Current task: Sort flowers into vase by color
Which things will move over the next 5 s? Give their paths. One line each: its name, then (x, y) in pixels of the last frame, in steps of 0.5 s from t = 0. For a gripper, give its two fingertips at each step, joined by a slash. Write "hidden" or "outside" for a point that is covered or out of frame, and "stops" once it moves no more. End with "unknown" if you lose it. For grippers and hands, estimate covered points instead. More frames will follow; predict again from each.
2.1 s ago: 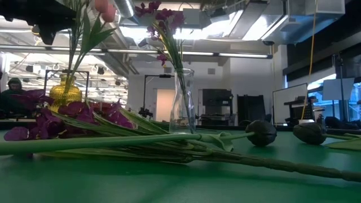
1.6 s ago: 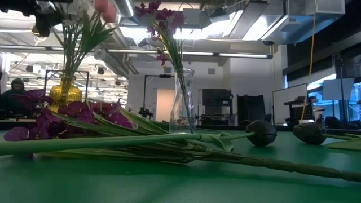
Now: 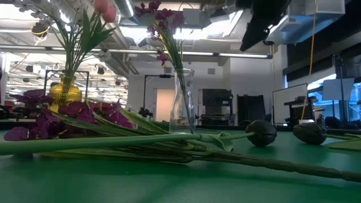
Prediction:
black tulip: (332, 137) (332, 137) (332, 137) (332, 137) (332, 137) (332, 137) (332, 137) (328, 132) (308, 104) hidden hidden
robot's left gripper: outside outside outside (103, 2)/outside (73, 14)/outside outside outside outside outside outside outside
robot's right gripper: (233, 41)/(232, 48) (233, 37)/(232, 43) (231, 37)/(231, 42) (233, 25)/(233, 34) (279, 59)/(277, 73) (337, 97)/(338, 106) (357, 133)/(359, 134) (353, 133)/(354, 133) (329, 118)/(329, 119) (237, 11)/(237, 11) outside

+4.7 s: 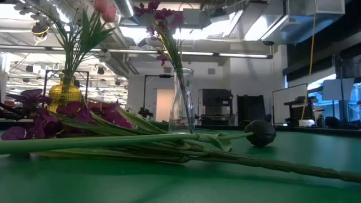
black tulip: hidden hidden hidden (193, 34) (198, 46) stops
black tulip: (155, 139) (155, 139) (155, 139) (155, 139) (155, 139) (155, 139) (155, 139) (155, 139) (155, 139) (155, 139) (157, 131)
robot's right gripper: outside outside outside (188, 8)/(188, 11) (192, 22)/(194, 35) (234, 27)/(235, 41) (268, 2)/(257, 34) (243, 5)/(219, 53) (246, 109)/(233, 106) (228, 117)/(221, 113) (239, 132)/(232, 127)

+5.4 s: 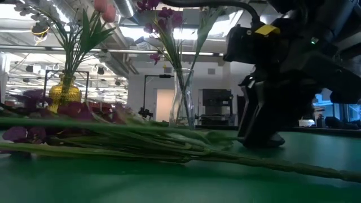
black tulip: (159, 131) (175, 116) (189, 28) (190, 15) (191, 10) (191, 9) (191, 9) (193, 8) (195, 7) (193, 8) hidden
robot's left gripper: outside outside outside outside (136, 17)/(132, 1) (134, 17)/(132, 6) (137, 14)/(135, 3) (136, 13)/(136, 12) (135, 15)/(135, 14) outside outside
robot's right gripper: (238, 131)/(234, 128) (242, 115)/(242, 115) (227, 46)/(226, 46) (221, 27)/(220, 27) (220, 26)/(220, 27) (221, 26)/(221, 26) (221, 26)/(221, 26) (222, 25)/(222, 25) (217, 9)/(213, 16) outside outside

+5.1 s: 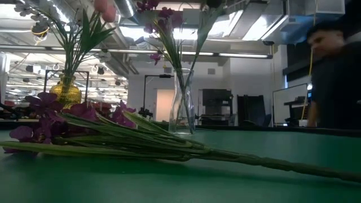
black tulip: hidden hidden hidden hidden hidden hidden hidden (185, 28) (186, 41) (187, 45) (189, 47)
robot's right gripper: outside outside outside outside outside outside outside outside (182, 12)/(182, 12) (181, 15)/(184, 22) (205, 11)/(208, 20)

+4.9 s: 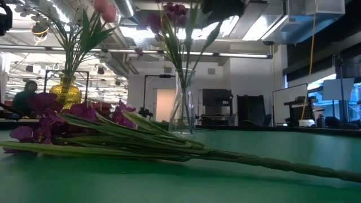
black tulip: (202, 52) (199, 50) (195, 49) (193, 48) stops
robot's right gripper: (197, 14)/(200, 24) outside outside outside outside outside outside outside outside outside outside

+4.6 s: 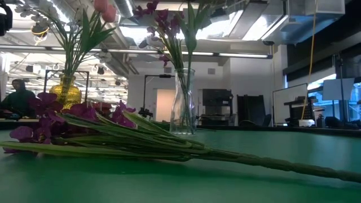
purple flower bunch: (133, 137) (133, 137) (133, 137) (133, 137) (140, 135) (150, 133) (130, 86) hidden hidden hidden hidden
robot's right gripper: outside outside (181, 87)/(184, 92) (170, 121)/(178, 125) (195, 135)/(200, 131) (201, 135)/(201, 133) (183, 100)/(183, 100) outside outside outside outside

